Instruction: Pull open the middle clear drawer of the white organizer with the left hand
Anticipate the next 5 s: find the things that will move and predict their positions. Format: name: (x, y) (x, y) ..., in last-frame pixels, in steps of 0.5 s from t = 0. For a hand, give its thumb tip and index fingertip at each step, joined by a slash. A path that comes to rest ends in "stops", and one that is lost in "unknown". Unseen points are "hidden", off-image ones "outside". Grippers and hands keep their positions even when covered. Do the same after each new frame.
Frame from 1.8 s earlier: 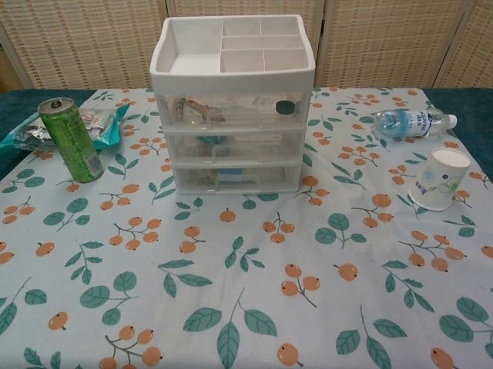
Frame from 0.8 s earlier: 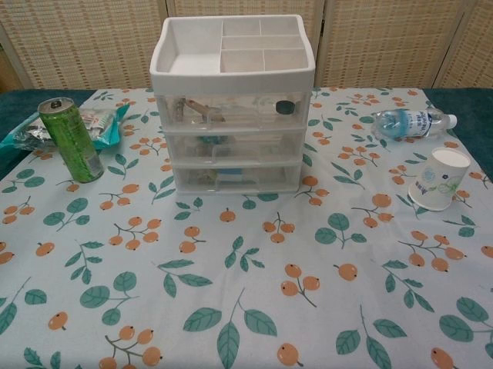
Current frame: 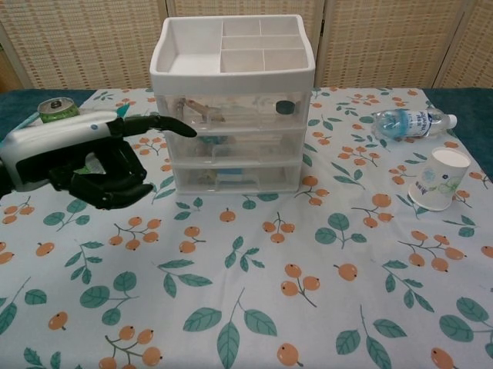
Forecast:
wooden peg with red stripe: (204, 111) (204, 111) (204, 111) (204, 111) (204, 111) (204, 111) (206, 111) (206, 112) (206, 115) (205, 119) (205, 121)
black round cap: (285, 108) (285, 108) (285, 108) (285, 108) (285, 108) (285, 108) (287, 107) (289, 109) (290, 111) (290, 115) (291, 118)
silver beaded metal piece: (180, 110) (180, 110) (180, 110) (180, 110) (180, 110) (180, 110) (181, 110) (182, 112) (182, 114) (180, 118) (180, 120)
black and silver robot hand: (152, 187)/(195, 135) (199, 181)/(229, 131) (226, 172)/(246, 125) (233, 163)/(248, 121) (238, 161)/(251, 121) (246, 160)/(255, 120) (251, 159)/(258, 121) (251, 160)/(261, 125) (250, 161)/(262, 128) (247, 166)/(261, 133) (247, 171)/(261, 137)

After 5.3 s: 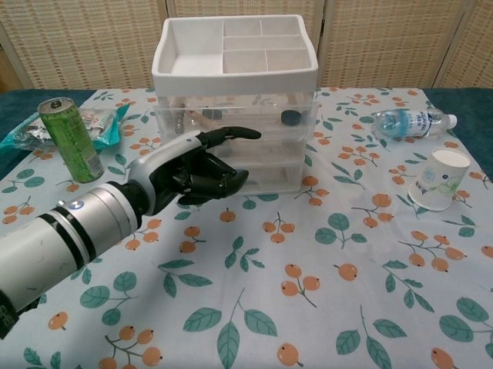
clear plastic drawer: (236, 119) (236, 119) (236, 119) (234, 119) (236, 120) (236, 120) (234, 122) (235, 130) (237, 140) (238, 150) (238, 151)
wooden peg with red stripe: (205, 121) (205, 121) (205, 121) (204, 121) (205, 122) (205, 123) (202, 125) (200, 134) (200, 146) (201, 156) (201, 158)
black round cap: (291, 118) (291, 118) (291, 118) (289, 118) (290, 118) (290, 118) (289, 121) (291, 130) (296, 141) (300, 150) (300, 152)
silver beaded metal piece: (180, 120) (180, 120) (180, 120) (178, 119) (178, 120) (180, 120) (177, 123) (174, 132) (173, 144) (173, 154) (173, 156)
black and silver robot hand: (246, 171)/(260, 136) (241, 175)/(253, 135) (220, 170)/(240, 125) (185, 151)/(214, 108) (163, 149)/(198, 106) (162, 146)/(198, 111) (162, 145)/(197, 121) (159, 149)/(194, 133) (154, 159)/(193, 143) (151, 170)/(195, 153) (149, 164)/(201, 131)

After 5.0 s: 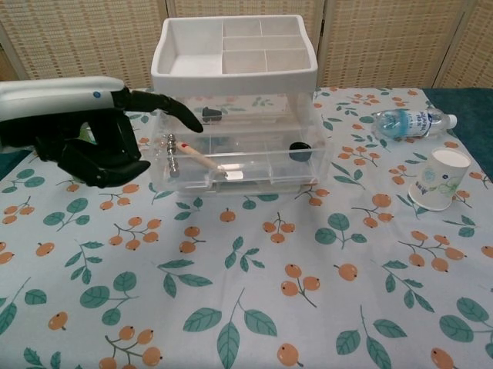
wooden peg with red stripe: (201, 158) (201, 158) (201, 158) (201, 158) (201, 158) (204, 159) (210, 157) (213, 156) (216, 154) (217, 152) (217, 149)
black and silver robot hand: (149, 164)/(201, 131) (143, 94)/(170, 83) (186, 121)/(212, 105) (203, 135)/(230, 125) (196, 153)/(229, 145) (196, 163)/(234, 149) (203, 164)/(239, 151) (207, 163)/(240, 151) (212, 161)/(234, 152) (215, 160)/(228, 154) (217, 157)/(226, 152)

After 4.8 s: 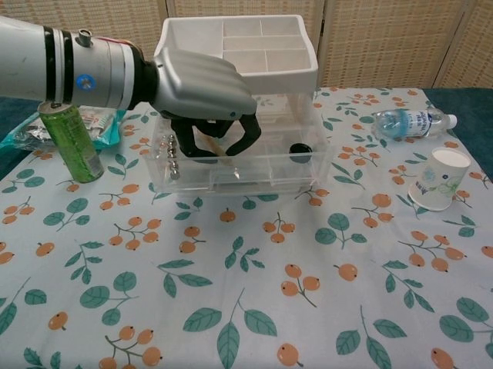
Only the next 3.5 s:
wooden peg with red stripe: (217, 151) (216, 146) (211, 122) (147, 95) (91, 138) (86, 190) (116, 222) (126, 226)
black and silver robot hand: (218, 159)/(227, 154) (216, 153)/(224, 150) (213, 132)/(221, 125) (151, 105)/(157, 96) (94, 148)/(100, 139) (88, 199)/(96, 192) (84, 194)/(98, 183) outside

